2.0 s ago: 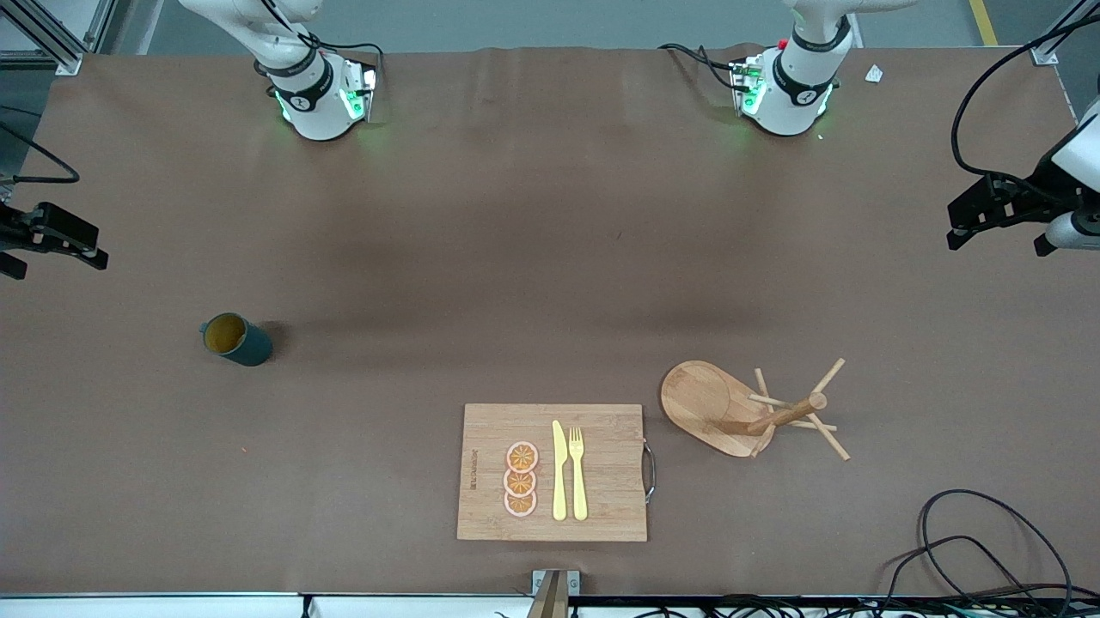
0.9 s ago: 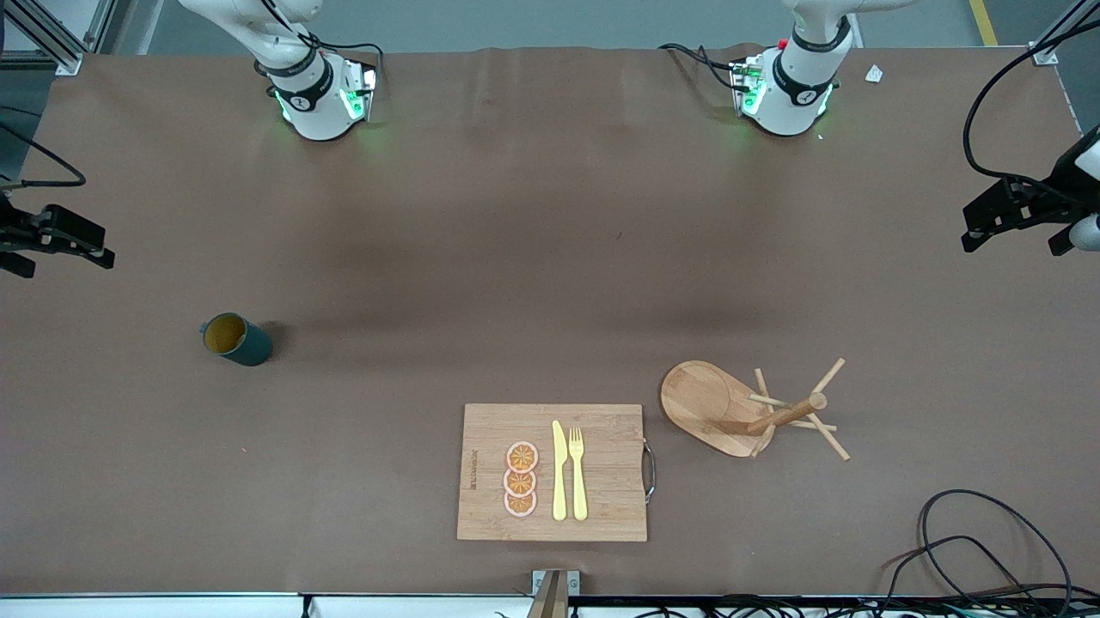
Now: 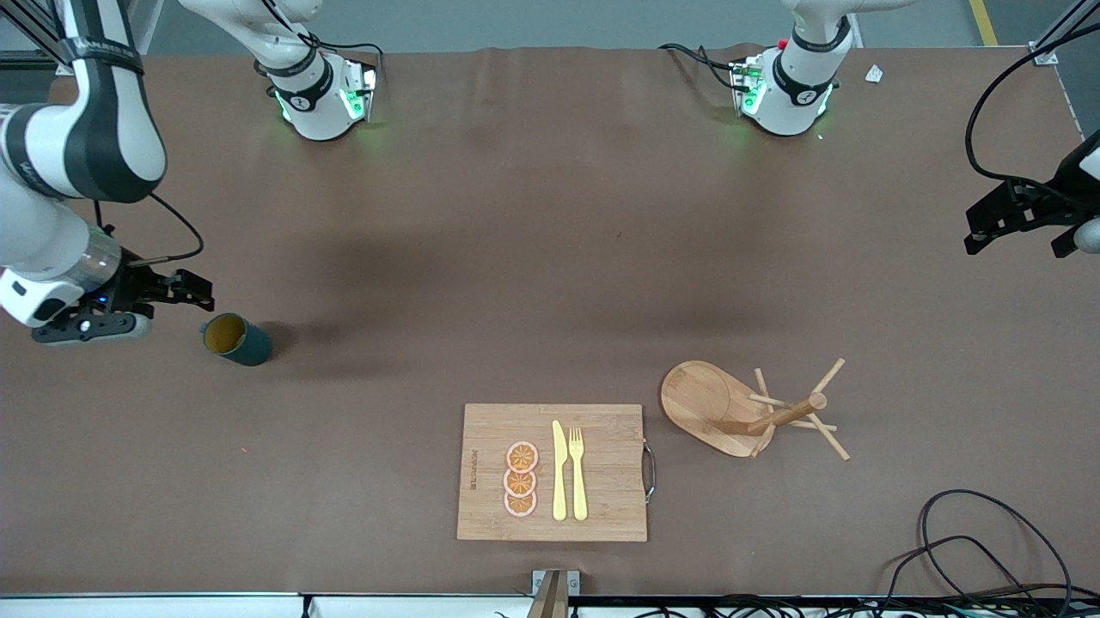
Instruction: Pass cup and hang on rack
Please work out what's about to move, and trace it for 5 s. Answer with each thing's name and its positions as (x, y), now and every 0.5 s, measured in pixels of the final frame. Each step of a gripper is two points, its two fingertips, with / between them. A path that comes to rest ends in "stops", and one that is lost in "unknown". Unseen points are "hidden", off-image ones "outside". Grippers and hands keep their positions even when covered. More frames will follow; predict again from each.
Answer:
robot's right gripper: (152, 313)/(208, 306) (199, 317)/(249, 311) (204, 323)/(254, 318) (217, 327)/(264, 323) (225, 328)/(270, 326) (242, 329)/(273, 329) (243, 333)/(267, 333) (242, 336)/(260, 337) (247, 338)/(249, 338) stops

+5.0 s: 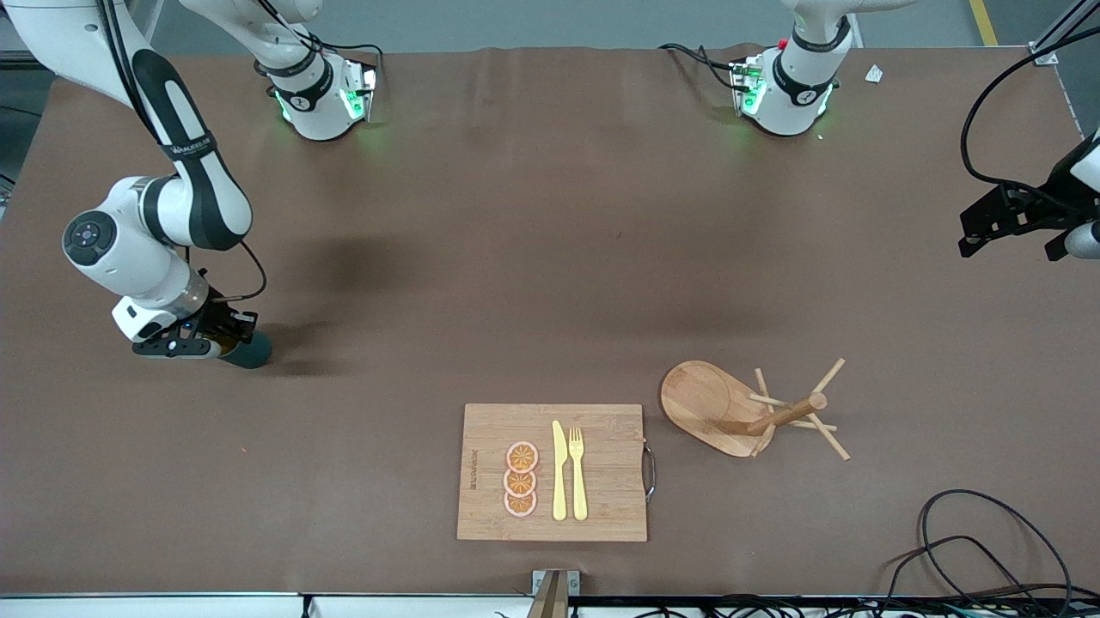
dark teal mug: (237, 343) (252, 321) (348, 284) (435, 258) (504, 245) (559, 240) (570, 244) (579, 247) stops
robot's left gripper: (966, 252)/(1046, 254) (966, 252)/(1046, 254) (966, 252)/(1046, 254) (966, 252)/(1046, 254) (965, 252)/(1045, 255) (965, 252)/(1045, 255) (965, 252)/(1045, 255) (965, 252)/(1045, 255) (943, 267)/(1018, 271) stops
robot's right gripper: (244, 338)/(245, 338) (257, 319)/(259, 319) (362, 278)/(364, 278) (456, 250)/(458, 251) (504, 243)/(506, 244) (571, 243)/(573, 244) (581, 248)/(583, 249) (587, 256)/(588, 257) (590, 257)/(592, 258) (594, 256)/(595, 257) (588, 249)/(606, 268)

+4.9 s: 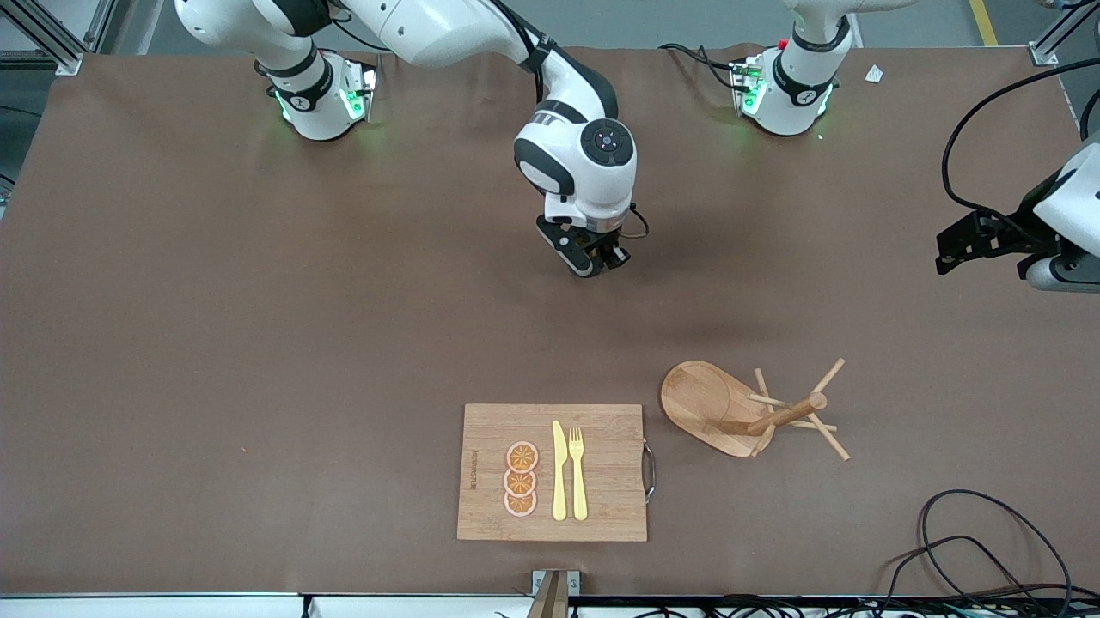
robot's left gripper: (942, 269)/(1018, 273) (948, 268)/(1024, 272) (953, 268)/(1029, 271) (879, 250)/(951, 247) (751, 219)/(822, 206) (617, 194)/(678, 171) (551, 209)/(598, 182) (539, 225)/(579, 203) (552, 225)/(590, 205) (566, 243)/(603, 223) (570, 244)/(600, 229)
robot's right gripper: (590, 251)/(602, 263) (567, 240)/(600, 275) (456, 238)/(506, 268) (286, 275)/(350, 293) (117, 285)/(192, 294) (38, 286)/(116, 289) (31, 287)/(110, 288) (40, 288)/(119, 288) stops

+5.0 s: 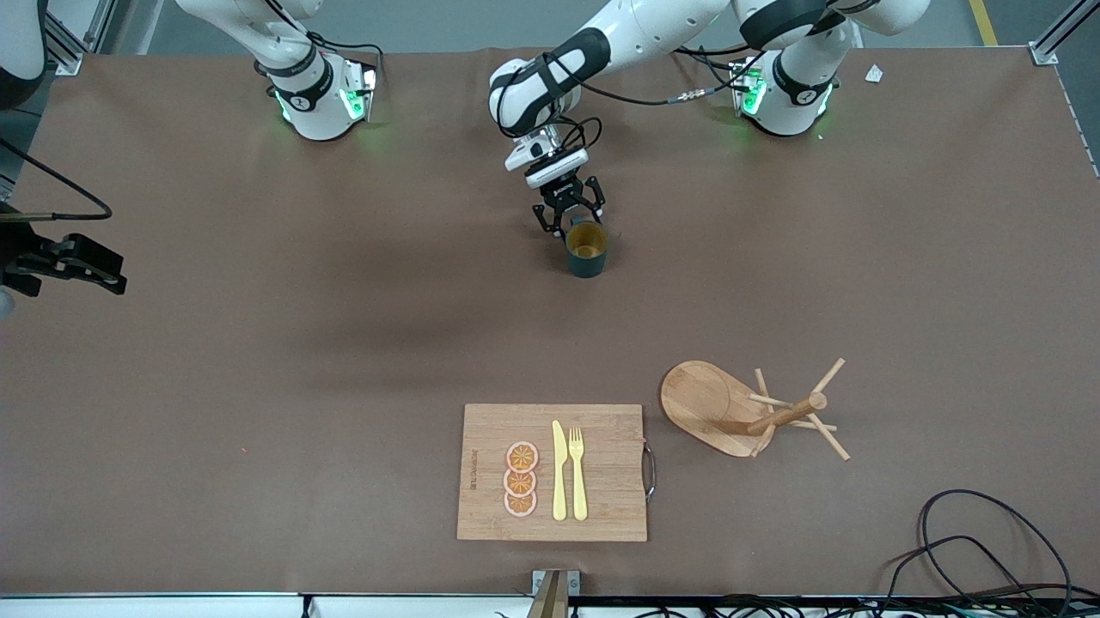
dark teal mug: (586, 249) (589, 253) (591, 265) (605, 290) (620, 314) (644, 332) (674, 350) (709, 373) (745, 393) (753, 400) (754, 409)
robot's left gripper: (570, 244)/(600, 228) (582, 243)/(590, 238) (580, 253)/(588, 248) (583, 267)/(591, 261) (590, 281)/(598, 273) (634, 310)/(641, 300) (666, 324)/(671, 313) (719, 357)/(723, 346) (752, 372)/(754, 362) (760, 378)/(761, 368) (765, 387)/(766, 367)
robot's right gripper: (41, 289)/(120, 287) (41, 289)/(120, 286) (39, 289)/(118, 286) (38, 289)/(117, 286) (38, 290)/(114, 285) (16, 291)/(91, 283) stops

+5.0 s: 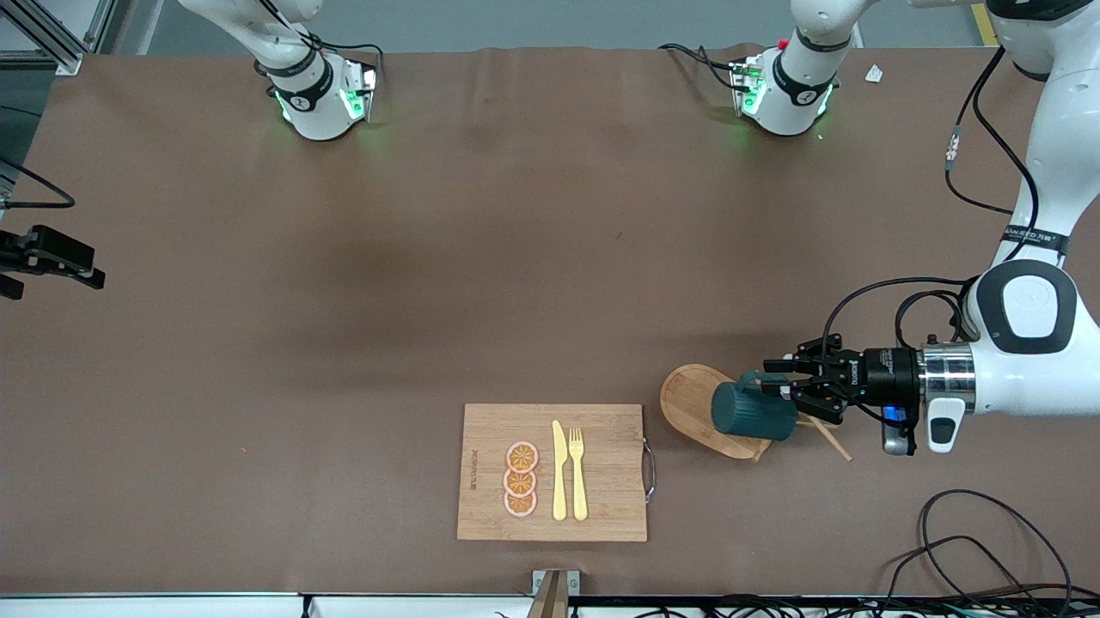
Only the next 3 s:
robot's left gripper: (765, 386)/(766, 367) (782, 399)/(785, 348) (809, 339)/(829, 299) (828, 311)/(879, 296) (863, 305)/(928, 304) (902, 279)/(975, 278) (915, 235)/(987, 231)

